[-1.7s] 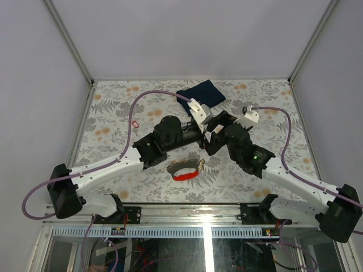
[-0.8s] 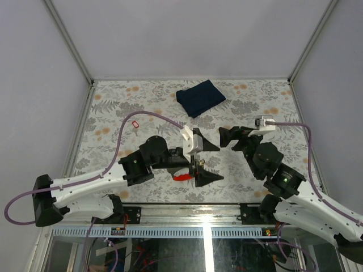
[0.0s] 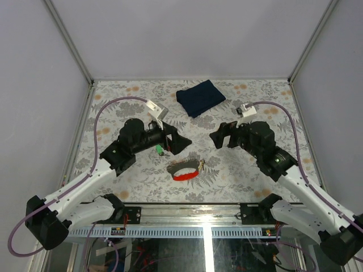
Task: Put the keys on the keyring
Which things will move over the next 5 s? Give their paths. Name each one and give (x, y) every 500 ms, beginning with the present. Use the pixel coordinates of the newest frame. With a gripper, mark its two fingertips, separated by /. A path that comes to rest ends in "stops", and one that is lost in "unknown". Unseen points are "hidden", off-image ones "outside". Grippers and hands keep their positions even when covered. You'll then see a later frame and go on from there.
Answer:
robot's left gripper: (179, 130)/(192, 141) (164, 142)/(181, 145) (158, 142)/(176, 146) stops
robot's right gripper: (211, 135)/(228, 129) (206, 149)/(216, 147) (192, 156)/(201, 155) (190, 157)/(201, 157) (191, 162)/(203, 162) (195, 168)/(207, 167) (200, 162)/(212, 161) (202, 160)/(210, 161) (201, 162)/(205, 163) (202, 162)/(202, 162) (200, 161)/(200, 161)

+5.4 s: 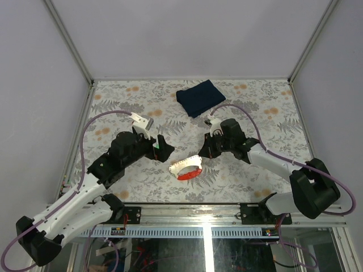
metal keyring holder with red handle: (187, 168) (193, 163) (196, 159) (196, 157) (197, 157) (198, 156) (195, 160) (197, 159) (197, 157) (195, 153) (197, 161)
robot's left gripper: (157, 140)/(174, 147) (163, 139)/(176, 147) (178, 144)/(184, 154) (187, 145)/(189, 156) (188, 130)/(194, 141) (187, 137)/(191, 152) (196, 145)/(197, 153) (199, 149)/(199, 152) (200, 145)/(200, 146) (196, 142)/(197, 143) (199, 151)/(199, 152)
robot's right gripper: (199, 154)/(199, 154) (200, 151)/(200, 151) (200, 151)/(200, 151) (199, 148)/(199, 148) (200, 146)/(200, 146) (202, 144)/(202, 144) (200, 146)/(200, 146) (200, 148)/(200, 148) (201, 148)/(201, 143) (210, 145)/(213, 136) (208, 149)/(210, 141)

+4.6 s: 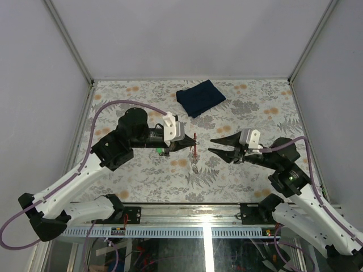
metal keyring holder with red handle: (195, 152) (198, 163) (199, 164) (196, 165) (191, 169) (191, 163) (195, 166) (197, 169) (202, 165) (205, 164) (204, 167)
robot's left gripper: (197, 143)/(197, 144) (199, 154)/(199, 155) (199, 151)/(199, 152) (198, 152)/(198, 153) (195, 154)/(195, 155) (191, 154)/(191, 155) (194, 155)/(194, 155) (195, 155)/(195, 156) (183, 149)/(185, 158) (194, 153)/(197, 161) (196, 155)/(198, 162)
robot's right gripper: (208, 148)/(210, 140) (208, 151)/(210, 143) (204, 155)/(204, 148) (202, 153)/(203, 147) (200, 154)/(200, 149) (198, 156)/(198, 149) (197, 157)/(196, 151) (196, 155)/(196, 155) (201, 151)/(201, 151) (204, 149)/(204, 149) (205, 155)/(205, 155)

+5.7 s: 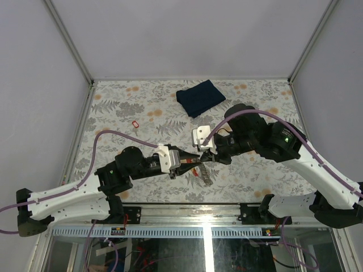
metal keyring holder with red handle: (201, 171) (202, 169) (203, 169) (202, 171) (199, 169) (196, 168) (194, 170) stops
robot's left gripper: (201, 157)/(202, 163) (202, 157)/(203, 163) (203, 159)/(204, 162) (203, 158)/(204, 163) (203, 160)/(203, 161) (197, 159)/(197, 160) (191, 159)/(191, 160) stops
robot's right gripper: (201, 160)/(201, 160) (202, 159)/(202, 159) (201, 160)/(201, 160) (201, 160)/(201, 160) (202, 160)/(202, 160) (201, 160)/(201, 152) (195, 157)/(196, 149) (193, 160)/(192, 154) (192, 163)/(191, 156) stops

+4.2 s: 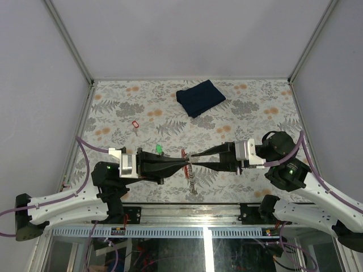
metal keyring holder with red handle: (189, 171) (191, 171) (192, 171) (191, 167) (191, 164) (192, 161) (202, 162) (205, 163) (205, 163) (204, 164) (195, 165)
robot's left gripper: (190, 160)/(190, 161) (190, 160)/(190, 161) (190, 160)/(190, 161) (191, 160)/(191, 161) (192, 161)/(192, 162) (190, 155)/(191, 163) (198, 151)/(200, 161) (199, 152)/(201, 159) (201, 154)/(202, 159) (202, 156)/(202, 157) (191, 157)/(191, 158)
robot's right gripper: (192, 163)/(191, 156) (193, 163)/(193, 156) (194, 163)/(194, 157) (192, 163)/(192, 158) (191, 162)/(191, 162) (196, 155)/(196, 155) (201, 154)/(201, 154) (202, 155)/(202, 155) (202, 155)/(202, 155) (201, 156)/(201, 156) (202, 155)/(202, 149)

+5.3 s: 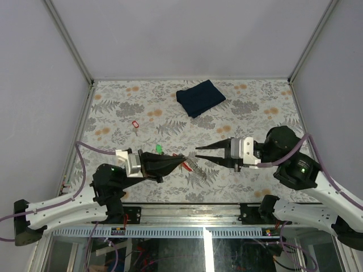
metal keyring holder with red handle: (190, 165) (173, 144) (185, 157) (185, 159) (177, 159) (183, 154) (179, 155) (185, 153) (184, 150) (183, 148) (178, 134)
robot's left gripper: (186, 157)/(186, 158) (173, 136)/(174, 137) (177, 140)/(178, 141) (179, 141)/(179, 142) (179, 140)/(180, 141) (180, 142)/(180, 143) (179, 144)/(179, 145) (179, 139)/(179, 139) (180, 134)/(180, 134) (179, 132)/(179, 133) (179, 130)/(180, 131)
robot's right gripper: (195, 155)/(195, 148) (196, 137)/(196, 133) (195, 138)/(195, 134) (186, 153)/(185, 150) (183, 156)/(183, 152) (185, 151)/(185, 147) (189, 152)/(189, 143) (197, 141)/(201, 129) (187, 147)/(192, 129) (184, 146)/(186, 137) (184, 141)/(186, 136)

